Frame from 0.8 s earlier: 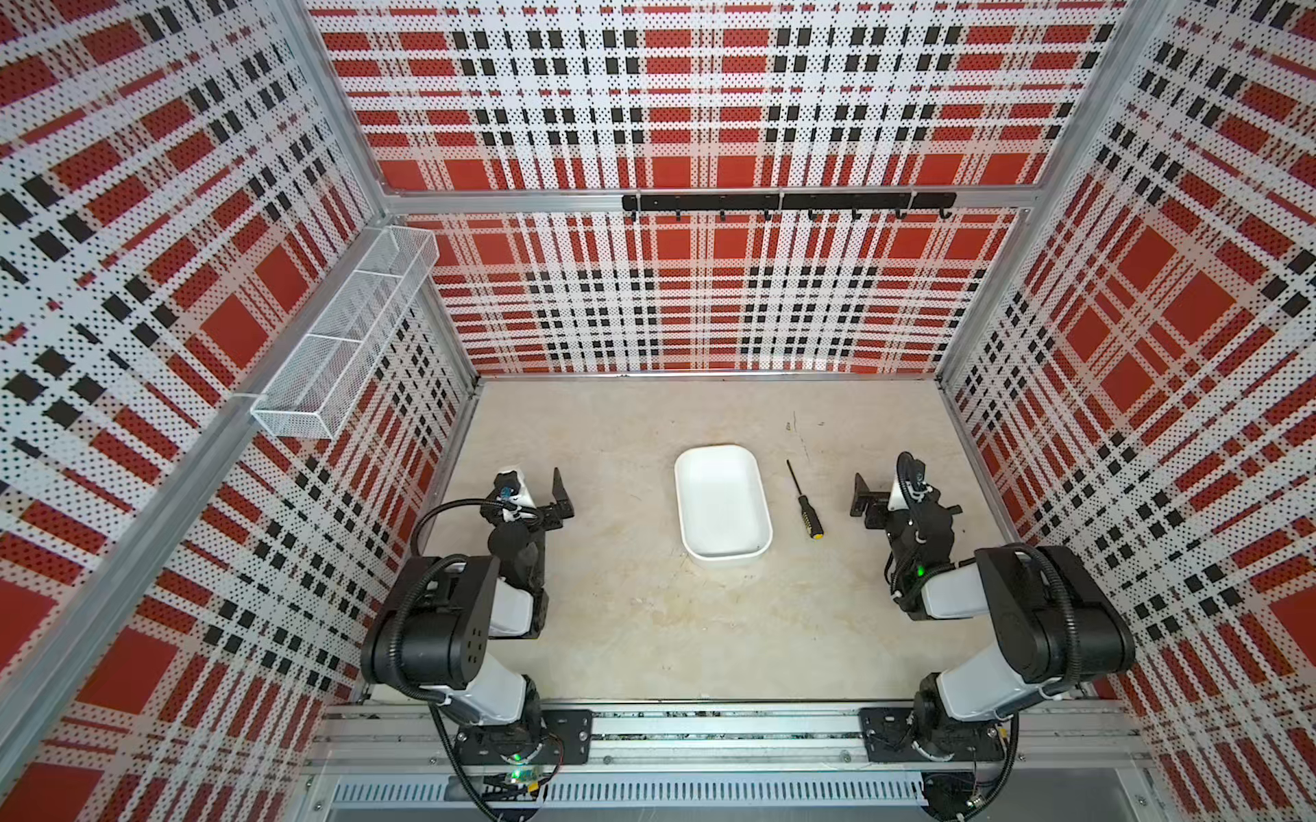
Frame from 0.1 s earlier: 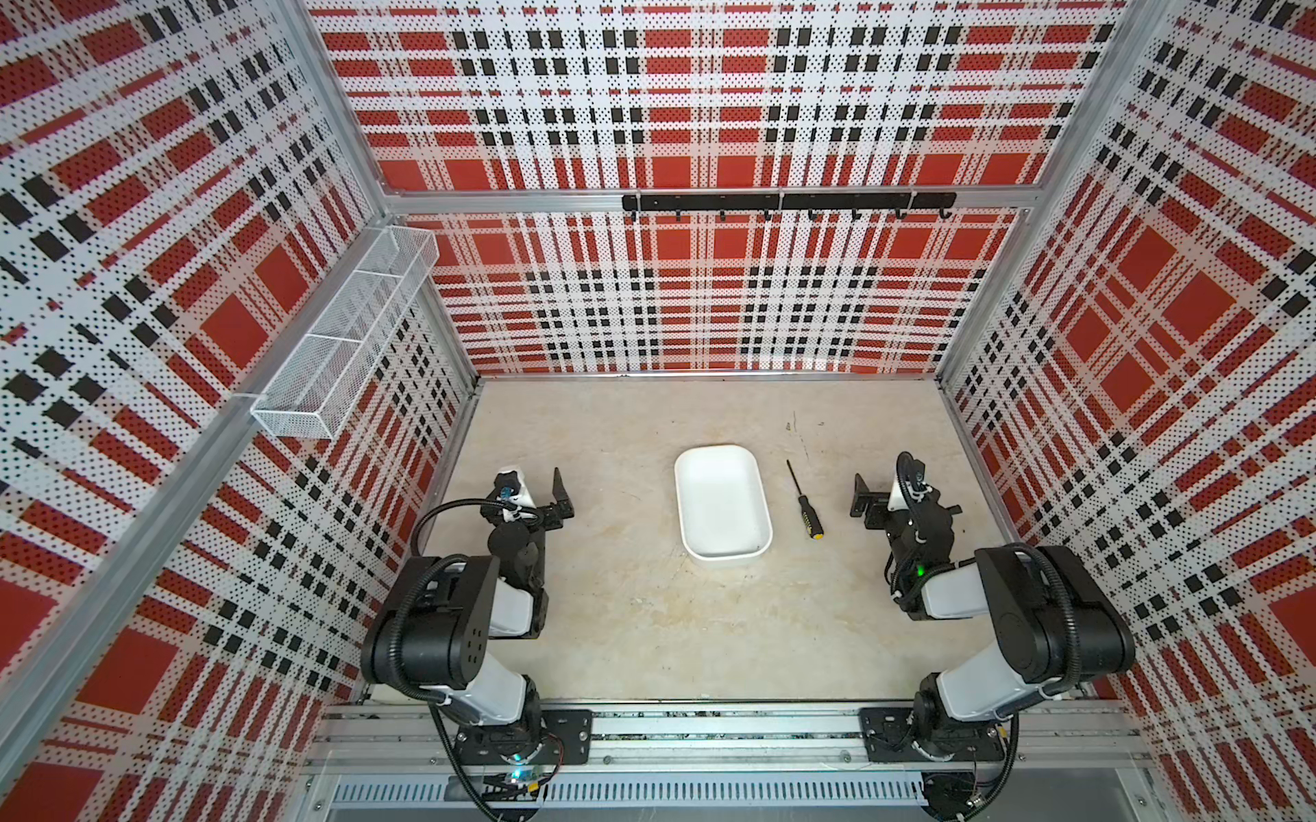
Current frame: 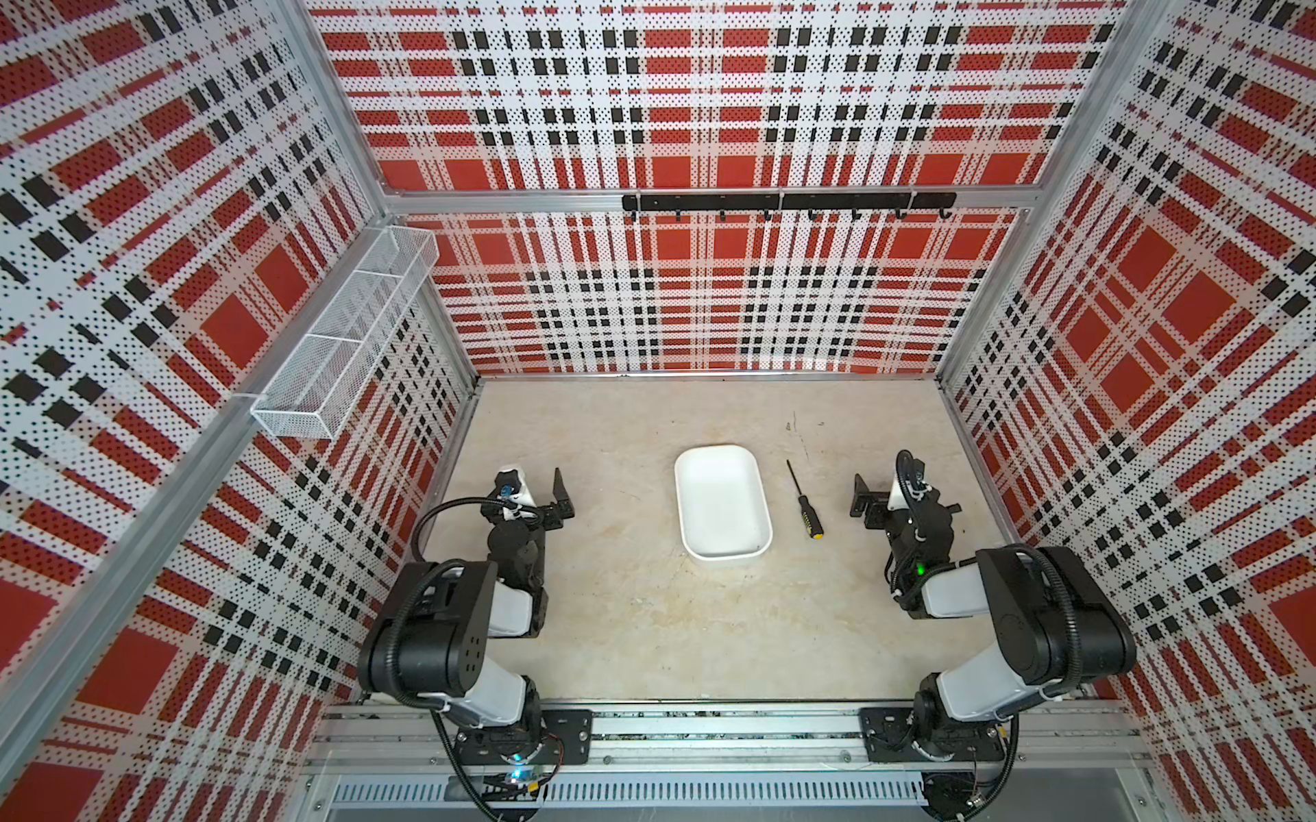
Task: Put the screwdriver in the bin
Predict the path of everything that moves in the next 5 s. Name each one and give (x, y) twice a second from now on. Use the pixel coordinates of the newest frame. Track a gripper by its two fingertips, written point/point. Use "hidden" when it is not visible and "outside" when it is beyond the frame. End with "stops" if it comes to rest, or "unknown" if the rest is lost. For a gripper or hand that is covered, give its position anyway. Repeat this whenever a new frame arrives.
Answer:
black and yellow screwdriver: (804, 501) (804, 501) (804, 501) (804, 501) (804, 501) (804, 501) (802, 473) (763, 458) (724, 495) (724, 503) (722, 508)
left gripper: (557, 466)/(516, 469) (598, 449)/(569, 455) (637, 464)/(612, 466) (658, 485)/(633, 479) (663, 492)/(639, 482) (664, 493)/(639, 483) (665, 494)/(639, 483) (663, 492)/(636, 480) stops
right gripper: (858, 473)/(899, 473) (822, 459)/(849, 455) (795, 485)/(818, 476) (787, 514)/(814, 506) (794, 521)/(818, 515) (801, 522)/(818, 517) (800, 496)/(815, 492) (760, 484)/(774, 481) (718, 520)/(734, 518) (718, 528)/(734, 526) (716, 532)/(733, 530)

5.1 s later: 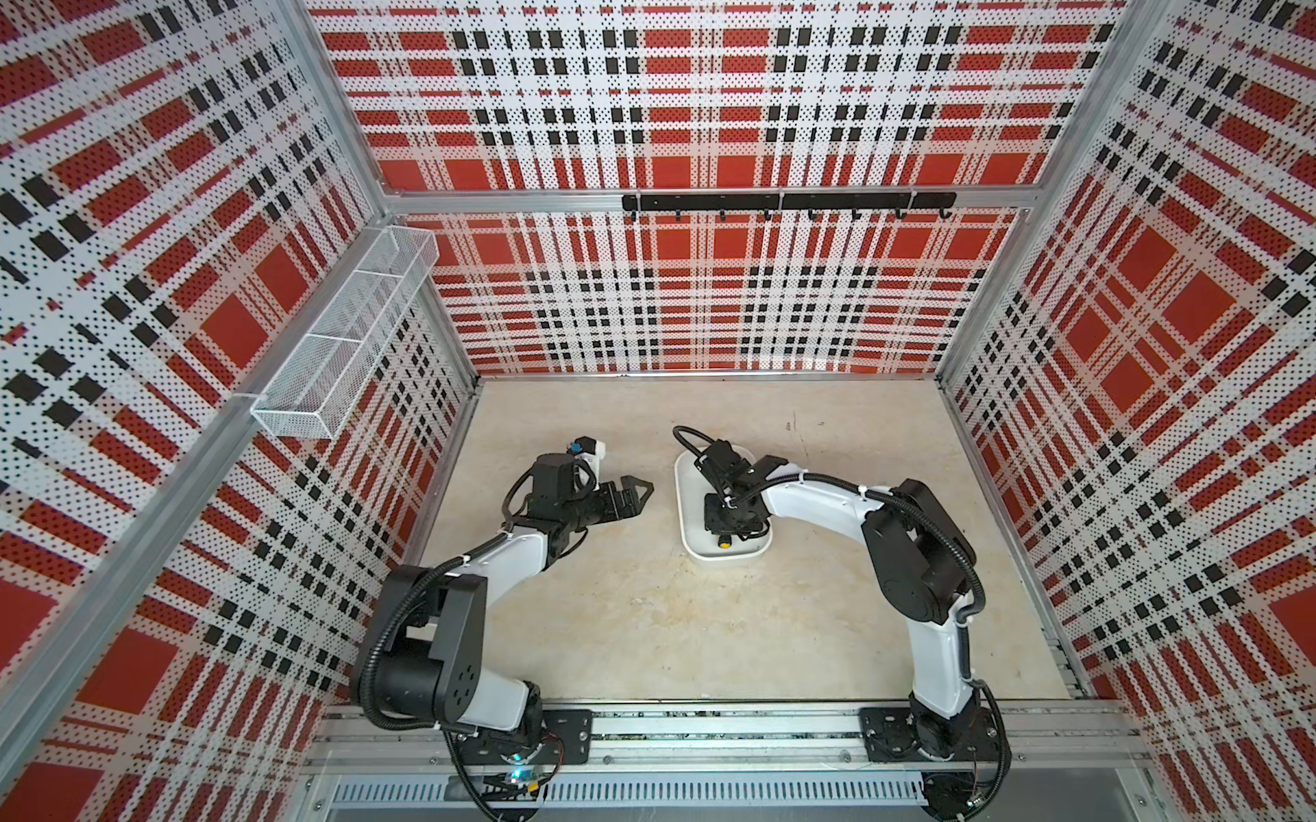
left gripper: (654, 487)/(627, 477) (654, 485)/(627, 477) (654, 485)/(627, 477) (654, 485)/(627, 477) (650, 484)/(625, 475) (642, 477)/(619, 471) (587, 451)/(566, 460) (558, 464)/(519, 465) stops
right gripper: (716, 532)/(732, 530) (714, 534)/(732, 532) (709, 534)/(736, 532) (711, 514)/(740, 512) (796, 498)/(818, 500) (855, 493)/(874, 497) (864, 483)/(894, 487) (862, 481)/(900, 483) (862, 478)/(902, 480) stops

